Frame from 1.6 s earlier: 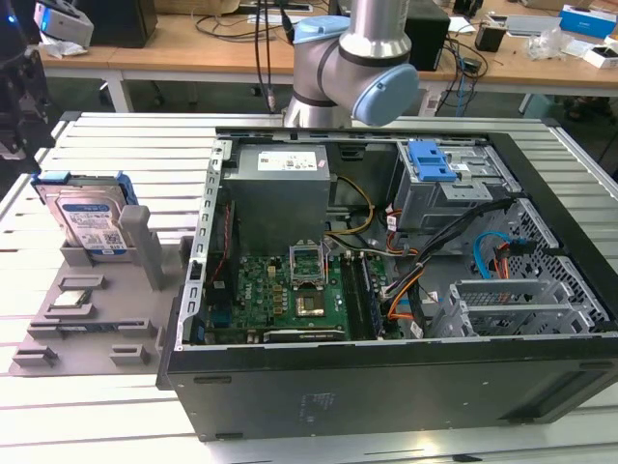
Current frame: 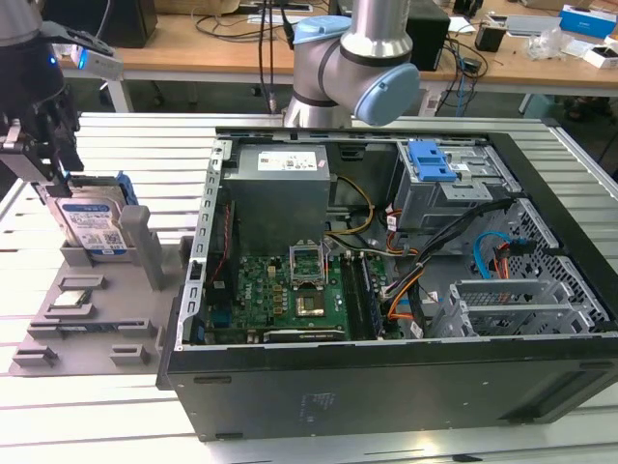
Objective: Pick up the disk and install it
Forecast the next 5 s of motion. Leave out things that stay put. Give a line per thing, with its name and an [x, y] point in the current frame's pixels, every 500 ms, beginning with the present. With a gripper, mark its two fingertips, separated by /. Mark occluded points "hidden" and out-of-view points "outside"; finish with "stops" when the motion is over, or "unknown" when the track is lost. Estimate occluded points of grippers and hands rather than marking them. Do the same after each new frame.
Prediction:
hard disk in blue caddy: [94, 217] [94, 217] [94, 217] [94, 217] [94, 216] [95, 215] [95, 215] [95, 215] [94, 214] [92, 209] [89, 203]
black robot gripper: [61, 196]/[73, 171] [69, 206]/[80, 182] [77, 217]/[87, 192] [78, 218]/[88, 194] [79, 217]/[86, 198] [81, 215]/[84, 204] [81, 215]/[84, 204] [81, 215]/[84, 204] [81, 213]/[84, 202] [78, 208]/[82, 197] [75, 202]/[79, 191]

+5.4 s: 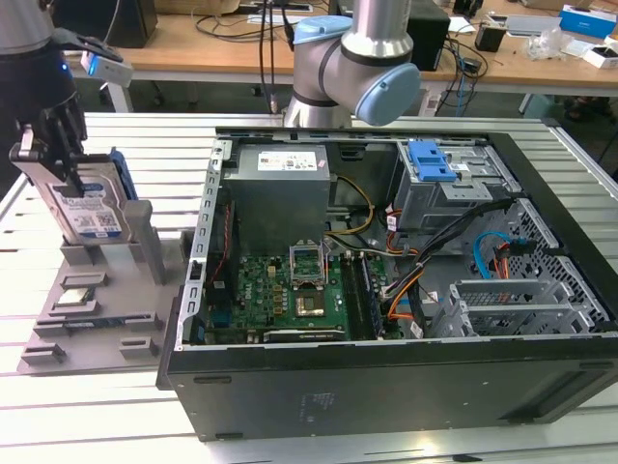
hard disk in blue caddy: [87, 199] [79, 181] [72, 162] [66, 148] [63, 140] [60, 130] [57, 120] [53, 109] [50, 101] [47, 92] [43, 81]
black robot gripper: [72, 196]/[76, 186] [62, 175]/[66, 164] [52, 154]/[56, 143] [44, 138]/[49, 127] [39, 130]/[45, 120] [34, 120]/[41, 109] [29, 109]/[36, 98] [23, 98]/[30, 88] [19, 89]/[26, 79] [15, 80]/[23, 70] [11, 70]/[18, 60]

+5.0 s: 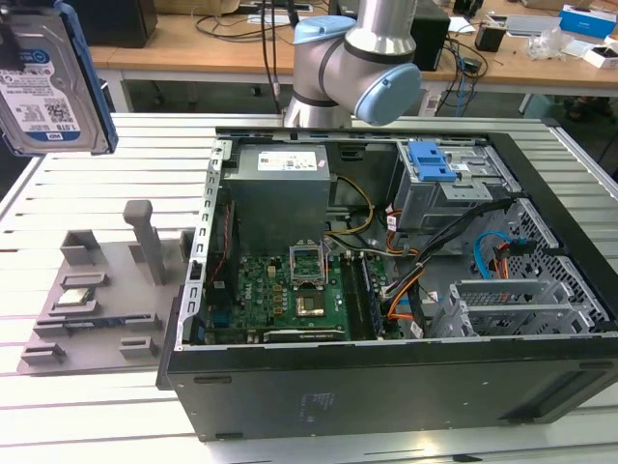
hard disk in blue caddy: [43, 81] [39, 68] [38, 63] [40, 63] [52, 63] [66, 63] [79, 64] [92, 65] [108, 65] [124, 65] [141, 66]
black robot gripper: [11, 70]/[18, 60] [4, 55]/[12, 45] [2, 48]/[9, 40] [3, 48]/[11, 40] [17, 48]/[24, 40] [33, 49]/[40, 40] [48, 49]/[55, 41] [63, 49]/[70, 41] [81, 50]/[87, 41] [100, 50]/[106, 42] [119, 51]/[124, 42]

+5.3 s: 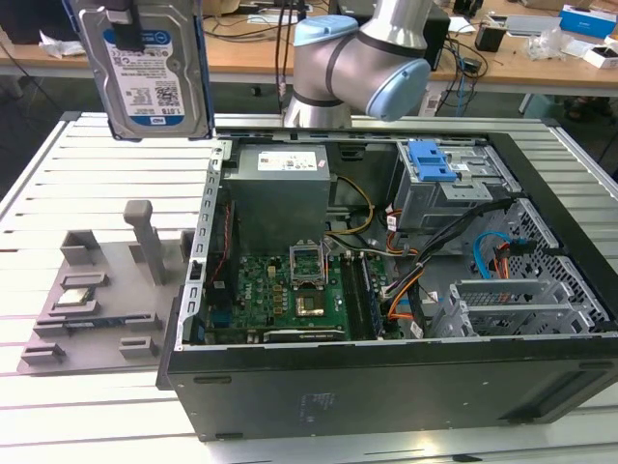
hard disk in blue caddy: [151, 66] [166, 66] [184, 67] [200, 67] [220, 67] [239, 67] [258, 68] [275, 68] [293, 68] [310, 69] [335, 69]
black robot gripper: [130, 51]/[135, 43] [148, 52]/[152, 43] [170, 52]/[174, 44] [187, 52]/[191, 44] [210, 53]/[212, 44] [229, 54]/[232, 45] [249, 54]/[251, 46] [268, 54]/[269, 46] [287, 55]/[287, 46] [305, 55]/[306, 46] [332, 56]/[331, 47]

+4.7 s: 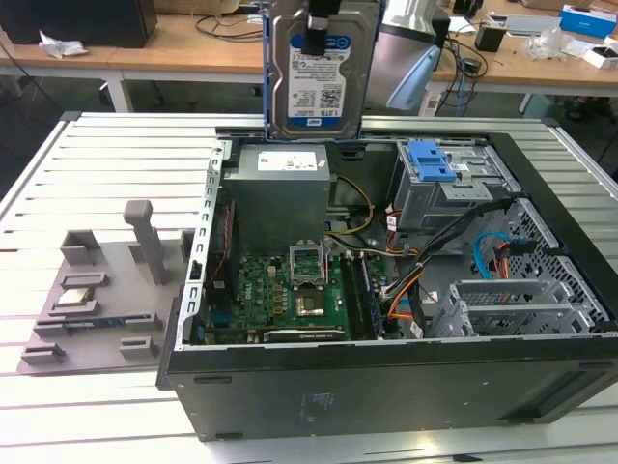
hard disk in blue caddy: [317, 69] [347, 69] [373, 70] [392, 71] [410, 71] [425, 71] [439, 72] [448, 72] [454, 73] [457, 78] [461, 81]
black robot gripper: [313, 55]/[313, 46] [344, 56]/[343, 48] [371, 57]/[369, 49] [391, 58]/[389, 49] [411, 59]/[408, 50] [427, 59]/[424, 51] [442, 60]/[438, 51] [452, 60]/[448, 52] [458, 62]/[454, 53] [462, 67]/[457, 58] [465, 71]/[461, 62]

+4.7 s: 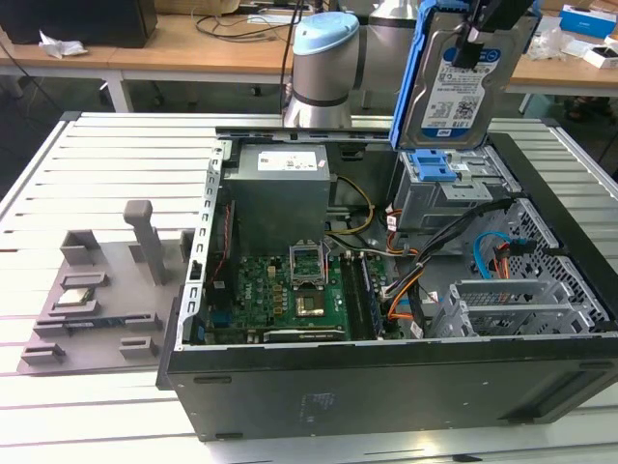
hard disk in blue caddy: [459, 79] [462, 82] [466, 89] [471, 95] [473, 99] [478, 106] [485, 116] [492, 126] [499, 134] [506, 145] [512, 154]
black robot gripper: [463, 69]/[459, 60] [467, 73]/[462, 63] [472, 80]/[467, 70] [477, 86]/[472, 76] [480, 90]/[475, 81] [485, 97]/[479, 87] [493, 108]/[487, 98] [500, 118]/[494, 107] [508, 128]/[501, 116] [516, 139]/[509, 128] [523, 150]/[516, 138]

